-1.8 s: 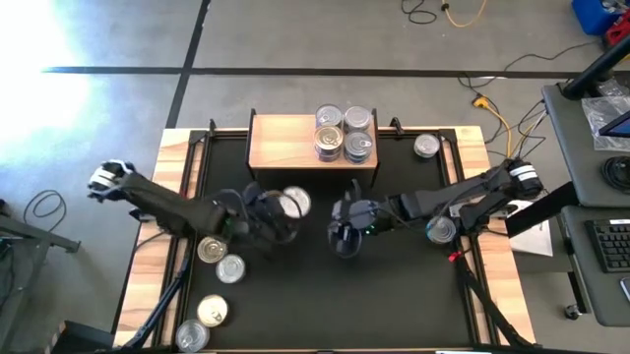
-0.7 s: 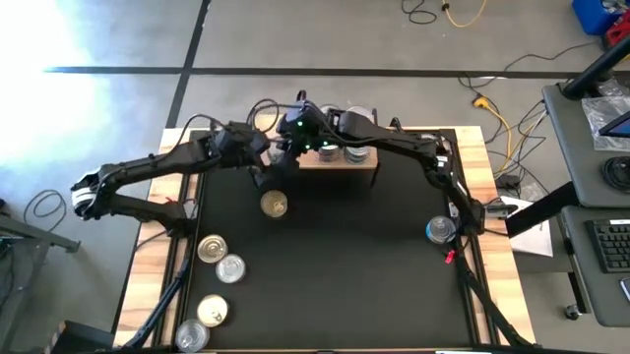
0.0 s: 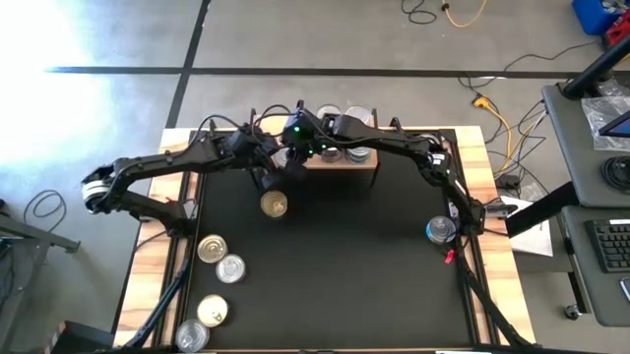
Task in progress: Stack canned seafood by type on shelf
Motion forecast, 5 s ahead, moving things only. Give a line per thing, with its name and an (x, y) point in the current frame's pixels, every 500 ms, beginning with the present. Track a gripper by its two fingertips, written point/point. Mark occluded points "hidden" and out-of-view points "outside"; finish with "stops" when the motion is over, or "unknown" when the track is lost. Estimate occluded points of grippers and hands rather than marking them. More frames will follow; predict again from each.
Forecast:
silver pull-tab can: (285, 155) (285, 154) (285, 152) (286, 151) (298, 136) (306, 126) stops
left gripper: (279, 166)/(282, 146) (271, 163)/(272, 146) (276, 164)/(278, 146) (277, 161)/(283, 148) (290, 145)/(296, 131) (298, 134)/(304, 119) (298, 134)/(303, 119) (282, 136)/(288, 128) (261, 193)/(263, 178) (268, 212)/(269, 195) (268, 215)/(270, 198)
right gripper: (286, 164)/(282, 146) (287, 163)/(282, 146) (287, 145)/(282, 128) (301, 141)/(294, 124) (312, 139)/(307, 122) (319, 139)/(315, 120) (319, 139)/(315, 120) (321, 147)/(317, 129) (319, 173)/(324, 149) (331, 187)/(353, 181) (352, 192)/(373, 187)

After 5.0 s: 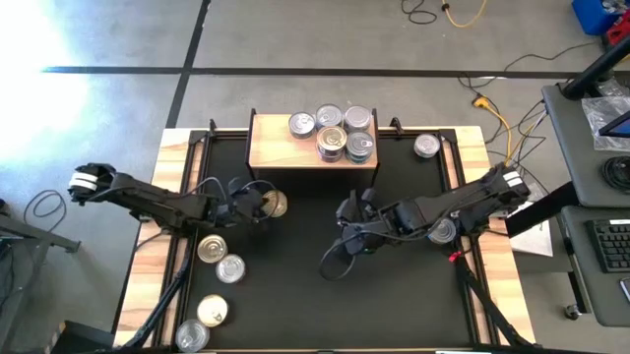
gold-lidded can: (274, 204) (282, 215) (287, 225) (287, 226) (287, 226) (290, 230) (293, 234) (297, 237) (298, 238) (301, 236) (298, 229)
left gripper: (268, 215)/(270, 198) (274, 226)/(275, 207) (275, 232)/(276, 214) (260, 230)/(262, 214) (266, 232)/(268, 216) (275, 237)/(276, 219) (282, 242)/(283, 223) (280, 242)/(281, 225) (286, 244)/(287, 227) (294, 245)/(295, 225) (292, 239)/(293, 218)
right gripper: (352, 192)/(373, 187) (355, 188)/(374, 184) (352, 188)/(369, 186) (330, 204)/(347, 201) (319, 207)/(338, 207) (312, 207)/(332, 207) (306, 206)/(326, 206) (305, 204)/(326, 204) (306, 204)/(326, 204) (306, 202)/(325, 204) (304, 195)/(324, 198)

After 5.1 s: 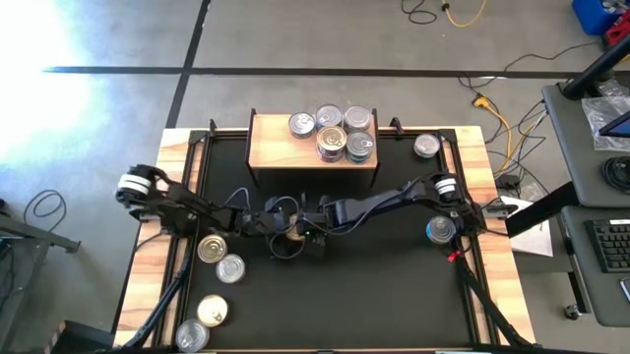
gold-lidded can: (297, 227) (285, 201) (279, 141) (282, 119) (292, 117) (299, 117) stops
left gripper: (291, 238)/(292, 216) (278, 211)/(278, 190) (270, 154)/(270, 130) (277, 132)/(278, 109) (286, 128)/(290, 109) (293, 127)/(298, 110) (295, 128)/(299, 112) (295, 129)/(300, 113) (294, 129)/(299, 113) (292, 127)/(297, 112) (287, 123)/(293, 109)
right gripper: (303, 194)/(324, 197) (297, 187)/(299, 165) (299, 156)/(298, 137) (300, 133)/(295, 117) (303, 125)/(298, 111) (304, 122)/(299, 108) stops

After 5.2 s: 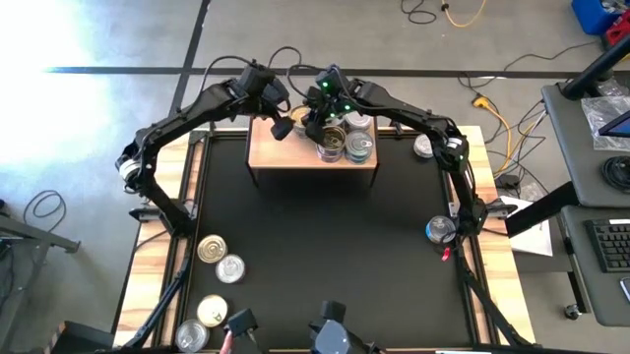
right gripper: (308, 124)/(303, 109) (311, 119)/(305, 105) (314, 118)/(308, 105) (317, 118)/(311, 105) (319, 117)/(314, 104) (318, 117)/(313, 104) (317, 119)/(312, 105) stops

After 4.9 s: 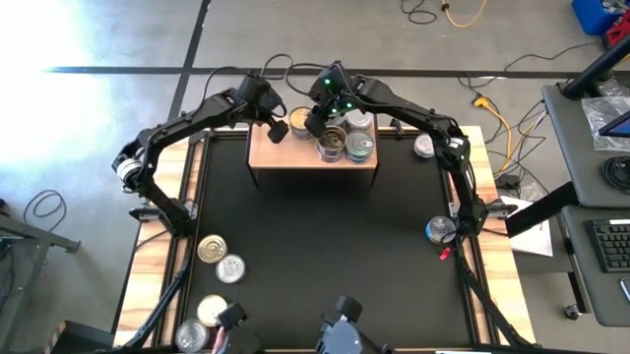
silver can with blue label: (440, 230) (440, 230) (440, 230) (440, 230) (440, 230) (440, 230) (405, 238) (351, 250) (346, 251) (341, 252) (336, 251)
left gripper: (281, 126)/(285, 113) (278, 139)/(282, 127) (271, 165)/(273, 148) (276, 176)/(279, 148) (285, 195)/(285, 167) (284, 201)/(284, 173) (271, 210)/(275, 183) (265, 224)/(270, 199) (281, 235)/(286, 210) (296, 244)/(299, 220) (303, 252)/(306, 227)
right gripper: (313, 124)/(308, 109) (314, 113)/(306, 99) (340, 140)/(336, 119) (362, 189)/(363, 168) (383, 232)/(384, 210) (412, 241)/(413, 219) (400, 250)/(398, 226) (351, 262)/(347, 236) (348, 262)/(345, 237) (346, 262)/(343, 238) (341, 262)/(339, 238)

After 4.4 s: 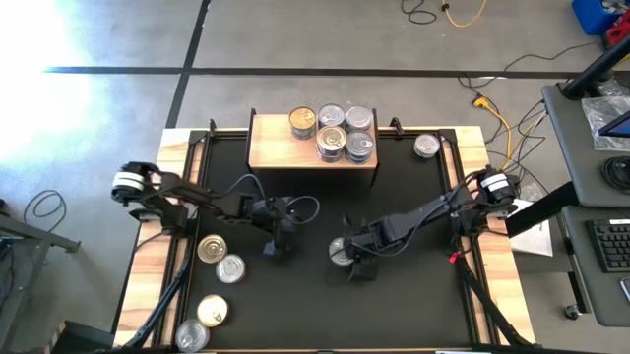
silver can with blue label: (343, 252) (337, 251) (331, 250) (329, 250) (328, 247) (319, 230) (295, 188) (287, 156) stops
left gripper: (294, 243)/(298, 218) (302, 251)/(304, 226) (309, 259)/(310, 233) (319, 264)/(320, 238) (323, 260)/(324, 236) (314, 242)/(314, 218) (288, 201)/(288, 177) (282, 170)/(281, 147) (285, 164)/(285, 143) stops
right gripper: (346, 263)/(344, 238) (342, 262)/(340, 238) (338, 262)/(336, 237) (336, 262)/(334, 237) (334, 259)/(332, 234) (327, 241)/(327, 217) (308, 200)/(308, 177) (297, 169)/(296, 147) (292, 163)/(288, 143) stops

